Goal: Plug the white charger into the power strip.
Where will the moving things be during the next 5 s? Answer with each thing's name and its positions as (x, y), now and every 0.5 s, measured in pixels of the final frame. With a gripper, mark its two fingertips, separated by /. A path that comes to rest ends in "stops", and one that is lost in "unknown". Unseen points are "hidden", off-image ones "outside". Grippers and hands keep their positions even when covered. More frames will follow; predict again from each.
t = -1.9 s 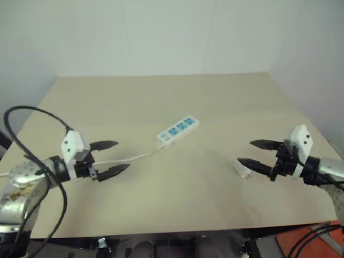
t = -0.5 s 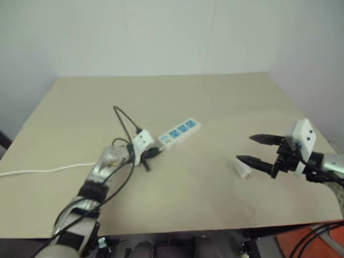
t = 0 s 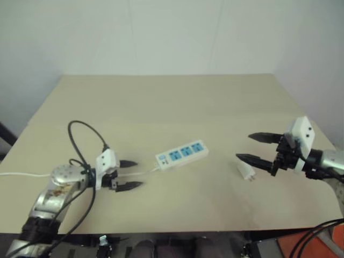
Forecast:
white power strip with blue sockets: (182, 155) (180, 155) (179, 155) (181, 156) (185, 160) (185, 177) (191, 182) (193, 183) (192, 182) (192, 182) (191, 178)
white charger: (246, 171) (244, 169) (244, 169) (245, 170) (246, 171) (244, 170) (249, 171) (246, 164) (240, 152) (234, 140) (205, 133)
left gripper: (138, 164)/(144, 183) (169, 152)/(175, 173) (168, 149)/(175, 169) (166, 152)/(174, 171) (168, 155)/(175, 172) (168, 167)/(171, 187) (174, 170)/(176, 192) (176, 170)/(177, 192) (175, 170)/(177, 191) (175, 169)/(176, 191) (173, 167)/(176, 188)
right gripper: (248, 136)/(235, 155) (246, 133)/(233, 152) (246, 129)/(232, 148) (243, 129)/(230, 148) (242, 129)/(229, 148) (239, 131)/(227, 147) (239, 143)/(235, 150) (237, 148)/(235, 152) (232, 140)/(230, 144) (227, 133)/(225, 136) (202, 125)/(198, 132)

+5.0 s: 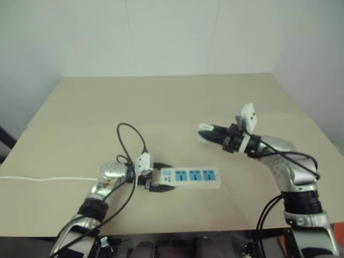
white charger: (205, 133) (185, 160) (176, 166) (177, 163) (178, 164) (179, 166) (180, 169) stops
left gripper: (173, 167)/(176, 188) (171, 166)/(174, 187) (171, 166)/(174, 187) (171, 166)/(174, 187) (171, 166)/(174, 187) (171, 167)/(175, 188) (172, 169)/(175, 189) (172, 170)/(175, 190) (172, 170)/(174, 190) (168, 169)/(170, 190) (140, 156)/(143, 179)
right gripper: (202, 125)/(198, 132) (182, 153)/(179, 162) (173, 159)/(170, 168) (174, 155)/(171, 165) (175, 156)/(172, 167) (176, 159)/(173, 169) (177, 162)/(174, 172) (178, 164)/(175, 174) (179, 165)/(176, 179) (184, 165)/(182, 186) (226, 151)/(223, 174)

